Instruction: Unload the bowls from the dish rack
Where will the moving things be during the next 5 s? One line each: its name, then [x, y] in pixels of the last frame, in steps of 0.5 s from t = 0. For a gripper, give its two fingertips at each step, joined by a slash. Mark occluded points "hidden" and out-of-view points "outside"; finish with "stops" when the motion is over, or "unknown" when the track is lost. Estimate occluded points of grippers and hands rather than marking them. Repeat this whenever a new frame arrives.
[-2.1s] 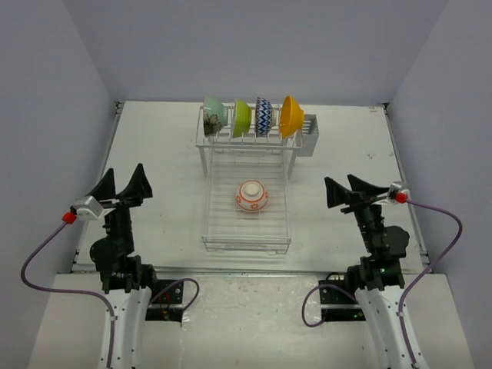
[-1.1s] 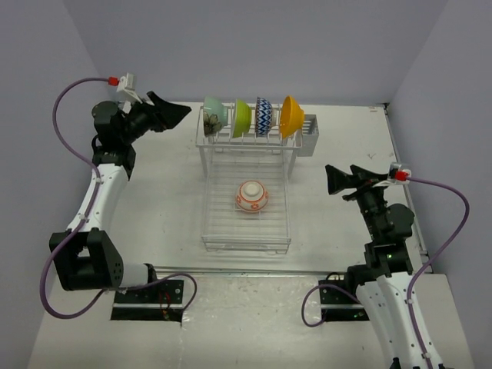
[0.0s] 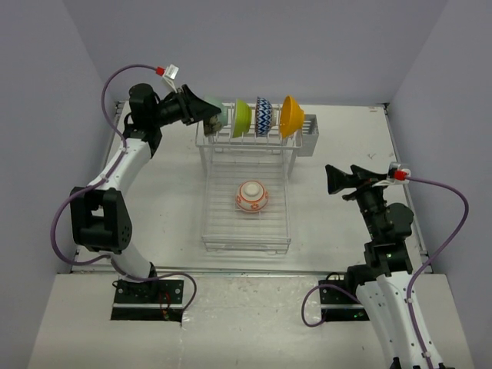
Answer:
pale green flower bowl: [214, 117] [214, 114] [214, 113] [213, 111] [195, 102] [156, 104] [129, 128] [122, 158] [115, 184] stops
robot's left gripper: [215, 112]/[220, 110] [218, 109]/[219, 109] [218, 108]/[218, 108] [218, 104]/[218, 104] [204, 99]/[204, 98] [161, 88]/[161, 87] [140, 150]/[141, 150] [131, 177]/[133, 176] [124, 183]/[126, 182] [117, 171]/[135, 160] [165, 79]/[180, 76]
robot's right gripper: [328, 164]/[351, 164] [328, 165]/[351, 164] [328, 164]/[351, 164] [328, 165]/[351, 164] [327, 166]/[350, 164] [326, 166]/[349, 164] [322, 167]/[345, 165] [321, 167]/[343, 165] stops

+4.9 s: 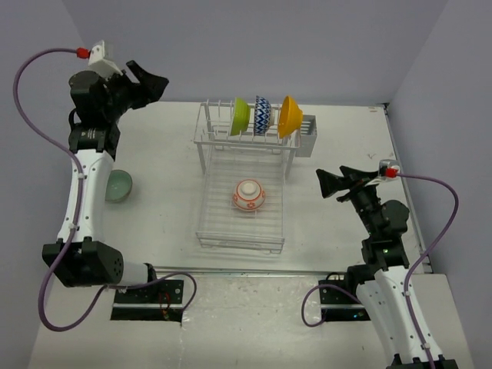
lime green bowl: [240, 117] [240, 117] [240, 117] [240, 117] [240, 117] [240, 117] [239, 115] [236, 111] [231, 107] [218, 102] [171, 93]
robot's left gripper: [150, 86]/[168, 80] [223, 102]/[229, 100] [230, 109]/[235, 107] [241, 116]/[247, 114] [240, 111]/[245, 110] [240, 110]/[243, 109] [242, 111]/[243, 111] [242, 111]/[242, 111] [229, 108]/[229, 107] [222, 102]/[222, 102] [175, 92]/[175, 92]

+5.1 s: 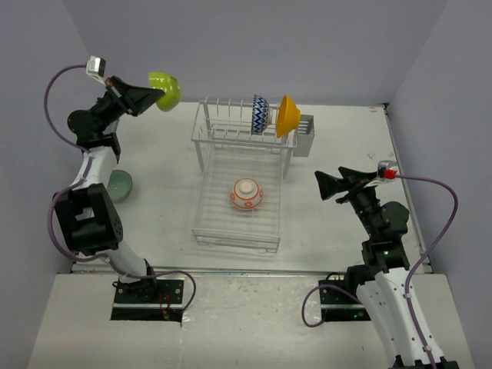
lime green bowl: [165, 91] [125, 116] [122, 151] [131, 151] [128, 140] [125, 145] stops
robot's left gripper: [164, 91]/[164, 91] [135, 103]/[135, 103] [133, 145]/[133, 145] [146, 146]/[146, 146] [143, 137]/[143, 137] [135, 143]/[140, 142] [139, 129]/[149, 125] [210, 75]/[218, 72] [261, 109]/[266, 106] [264, 106]/[268, 104] [265, 108]/[266, 107]

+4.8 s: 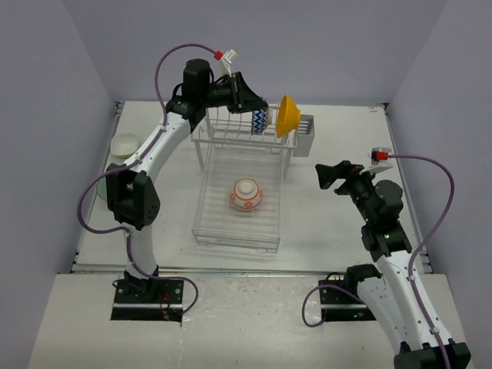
blue zigzag bowl with red interior: [261, 115] [262, 115] [260, 115] [244, 99] [197, 73] [149, 102] [138, 146] [143, 161] stops
robot's left gripper: [264, 106]/[266, 105] [267, 110]/[268, 109] [262, 109]/[262, 109] [254, 95]/[254, 95] [226, 70]/[226, 70] [160, 88]/[160, 88] [151, 146]/[152, 146] [157, 159]/[157, 159] [155, 158]/[159, 157] [156, 145]/[167, 141] [202, 79]/[217, 78]
robot's right gripper: [318, 164]/[341, 166] [318, 165]/[341, 166] [318, 165]/[341, 166] [317, 165]/[340, 166] [315, 165]/[338, 165] [314, 165]/[336, 165] [312, 166]/[334, 165] [312, 167]/[334, 166] [312, 167]/[334, 167] [333, 163]/[342, 165] [338, 166]/[339, 166]

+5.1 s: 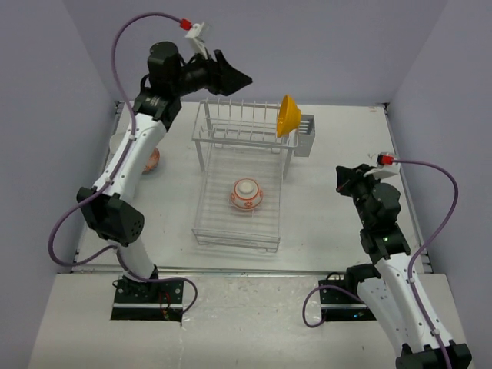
yellow bowl: [288, 116] [288, 116] [288, 116] [288, 116] [288, 116] [288, 115] [287, 113] [291, 106] [268, 91] [172, 92] [154, 171]
robot's left gripper: [239, 76]/[251, 79] [282, 106]/[290, 107] [289, 109]/[297, 110] [293, 112]/[301, 112] [291, 116]/[301, 116] [289, 115]/[298, 115] [294, 115]/[296, 115] [299, 109]/[301, 109] [290, 90]/[291, 90] [178, 89]/[180, 89] [167, 172]/[169, 172]
robot's right gripper: [338, 166]/[339, 166] [338, 166]/[338, 166] [338, 166]/[339, 166] [339, 166]/[339, 166] [338, 167]/[338, 167] [336, 168]/[336, 168] [336, 168]/[336, 168] [334, 168]/[334, 168] [334, 168]/[334, 168] [330, 168]/[330, 168] [327, 168]/[327, 168]

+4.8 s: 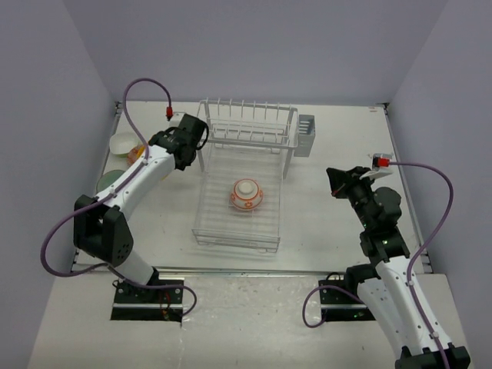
yellow bowl: [154, 163] [155, 183] [157, 190] [155, 196] [150, 203] [152, 199] stops
robot's left gripper: [168, 163]/[169, 163] [166, 180]/[167, 180] [170, 184]/[172, 184] [166, 191]/[167, 190] [160, 196]/[162, 195] [157, 197]/[167, 192] [157, 194]/[171, 187] [169, 152]/[180, 146] [219, 186]/[219, 186] [209, 180]/[209, 180] [201, 184]/[201, 184]
robot's right gripper: [328, 168]/[328, 168] [325, 169]/[325, 169] [325, 169]/[325, 169] [325, 169]/[325, 169] [326, 169]/[326, 169] [324, 170]/[324, 170] [322, 169]/[322, 169] [321, 171]/[321, 171] [293, 172]/[293, 172] [261, 191]/[261, 191] [257, 189]/[257, 189]

